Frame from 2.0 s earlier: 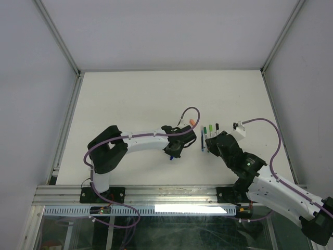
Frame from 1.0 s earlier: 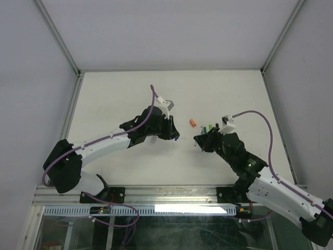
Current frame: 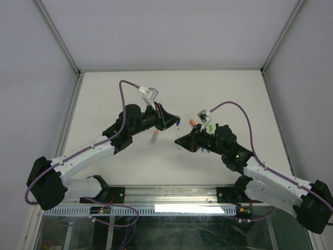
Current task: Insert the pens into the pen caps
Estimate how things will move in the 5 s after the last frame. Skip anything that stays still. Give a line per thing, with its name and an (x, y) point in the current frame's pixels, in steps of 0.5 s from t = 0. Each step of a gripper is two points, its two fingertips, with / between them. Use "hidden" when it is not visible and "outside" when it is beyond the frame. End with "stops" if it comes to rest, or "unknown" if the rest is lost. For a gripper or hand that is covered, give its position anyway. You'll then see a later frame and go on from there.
blue pen cap: (178, 122) (180, 122) (181, 124) (182, 125) (184, 123) (183, 123) (182, 122) (181, 124) (182, 122) (184, 119) (186, 122)
thin white pen with blue tip: (178, 138) (179, 138) (181, 137) (182, 136) (182, 134) (182, 134) (181, 134) (181, 135) (182, 133) (184, 129) (186, 131)
robot's left gripper: (178, 117)/(179, 118) (179, 116)/(181, 117) (181, 119)/(183, 120) (183, 120)/(184, 120) (183, 119)/(185, 120) (181, 119)/(187, 122) (184, 121)/(188, 122) (185, 121)/(187, 122) (187, 120)/(188, 120) (188, 116)/(189, 116) (189, 121)/(190, 122)
robot's right gripper: (175, 140)/(176, 140) (176, 140)/(176, 139) (177, 139)/(178, 138) (179, 137)/(179, 136) (180, 134)/(181, 134) (179, 134)/(180, 134) (178, 136)/(178, 136) (178, 137)/(178, 137) (180, 134)/(181, 134) (181, 128)/(182, 128) (186, 132)/(186, 131)

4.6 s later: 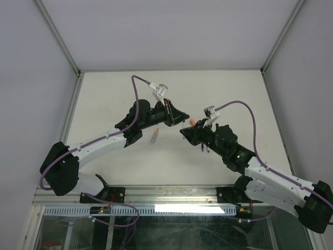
blue pen cap: (184, 119) (186, 123) hidden hidden (188, 127) (189, 125) hidden hidden hidden hidden hidden
thin white pen with blue tip: (184, 128) (187, 132) (188, 130) (188, 133) (187, 137) (189, 136) (193, 138) (195, 140) (195, 141) (189, 140) (188, 141)
robot's left gripper: (188, 116)/(189, 117) (190, 121)/(191, 122) (191, 121)/(192, 121) (191, 121)/(192, 122) (190, 126)/(193, 127) (187, 127)/(190, 128) (166, 115)/(170, 116) (156, 118)/(161, 118) (154, 120)/(159, 120) (153, 122)/(158, 122) (149, 124)/(155, 124)
robot's right gripper: (182, 128)/(182, 128) (186, 131)/(187, 131) (187, 130)/(188, 129) (186, 133)/(187, 133) (184, 136)/(185, 136) (187, 137)/(188, 137) (194, 140)/(195, 140) (194, 142)/(195, 142) (195, 144)/(196, 144) (189, 143)/(190, 143) (186, 142)/(189, 142)

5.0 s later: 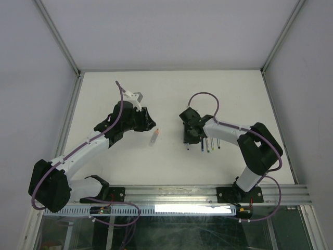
grey highlighter with orange tip: (155, 137) (155, 137) (155, 137) (155, 137) (155, 137) (162, 133) (169, 130) (178, 127) (196, 129) (211, 132) (217, 134)
robot's left gripper: (149, 123)/(155, 124) (147, 129)/(156, 130) (152, 131)/(161, 135) (152, 135)/(160, 138) (155, 136)/(159, 137) (172, 117)/(175, 118) (174, 124)/(178, 124) (176, 126)/(179, 125) (179, 118)/(186, 119) (183, 125)/(191, 124) (186, 119)/(195, 118)
robot's right gripper: (186, 142)/(189, 142) (187, 137)/(191, 137) (191, 139)/(195, 139) (191, 139)/(195, 140) (190, 139)/(195, 139) (174, 136)/(180, 137) (172, 132)/(178, 133) (172, 131)/(174, 131) (192, 133)/(193, 134) (209, 137)/(211, 138) (212, 139)/(213, 140)

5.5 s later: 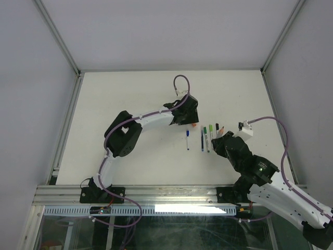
grey highlighter with orange tip: (219, 135) (220, 135) (220, 135) (213, 136) (210, 137) (208, 137) (197, 135) (187, 133) (181, 133) (177, 134) (178, 133)
orange highlighter cap: (193, 123) (193, 123) (183, 122) (162, 130) (158, 136) (158, 138) (163, 127) (168, 115) (172, 112) (176, 111) (177, 112)
robot's left gripper: (188, 122)/(197, 121) (191, 122)/(196, 121) (184, 120)/(187, 120) (160, 125)/(163, 126) (156, 137)/(161, 138) (157, 137)/(161, 139) (160, 136)/(162, 137) (167, 112)/(169, 112) (175, 107)/(176, 108) stops
robot's right gripper: (214, 140)/(215, 141) (215, 141)/(217, 142) (215, 141)/(217, 142) (209, 141)/(211, 141) (205, 141)/(207, 142) (205, 141)/(207, 142) (203, 140)/(205, 141) (184, 139)/(186, 138) (172, 139)/(173, 138) stops

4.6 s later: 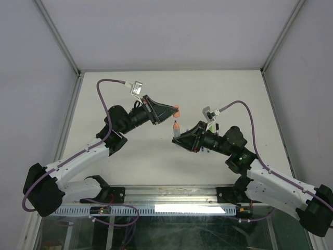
grey highlighter with orange tip: (177, 134) (178, 133) (178, 132) (179, 132) (180, 132) (180, 132) (179, 132) (179, 128) (179, 126) (182, 122) (183, 125)
orange highlighter cap: (176, 111) (177, 112) (177, 113) (178, 116) (179, 118) (179, 119) (178, 119) (178, 114) (177, 112) (181, 109) (182, 112)
robot's left gripper: (176, 107)/(177, 108) (177, 109)/(177, 110) (177, 109)/(177, 110) (179, 112)/(179, 113) (180, 114)/(181, 115) (181, 113)/(182, 116) (183, 115)/(183, 116) (184, 110)/(184, 112) (184, 108)/(184, 110) (188, 105)/(188, 108) (190, 109)/(191, 113)
robot's right gripper: (172, 139)/(173, 138) (173, 138)/(174, 137) (173, 138)/(174, 137) (175, 137)/(175, 136) (176, 136)/(176, 136) (176, 138)/(176, 137) (175, 139)/(175, 138) (175, 133)/(176, 132) (174, 130)/(175, 129) (177, 126)/(177, 124) (178, 128)/(178, 126)

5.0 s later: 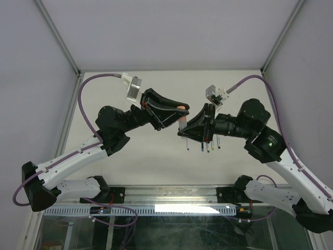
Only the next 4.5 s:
grey highlighter with orange tip: (183, 126) (185, 126) hidden hidden hidden hidden (195, 139) stops
orange highlighter cap: (182, 112) (180, 115) hidden hidden hidden hidden hidden hidden (195, 130) (195, 130)
robot's left gripper: (191, 110)/(191, 113) (186, 111)/(186, 116) (175, 104)/(179, 110) (153, 102)/(164, 103) (134, 103)/(150, 99) (122, 75)/(138, 69) (116, 70)/(131, 62) (116, 69)/(130, 61) stops
robot's right gripper: (179, 128)/(179, 126) (183, 132)/(184, 130) (190, 129)/(191, 129) (195, 136)/(197, 136) (196, 140)/(197, 140) (195, 142)/(197, 142) (193, 142)/(196, 142) (193, 143)/(198, 142) (190, 127)/(206, 127) (204, 119)/(221, 121)

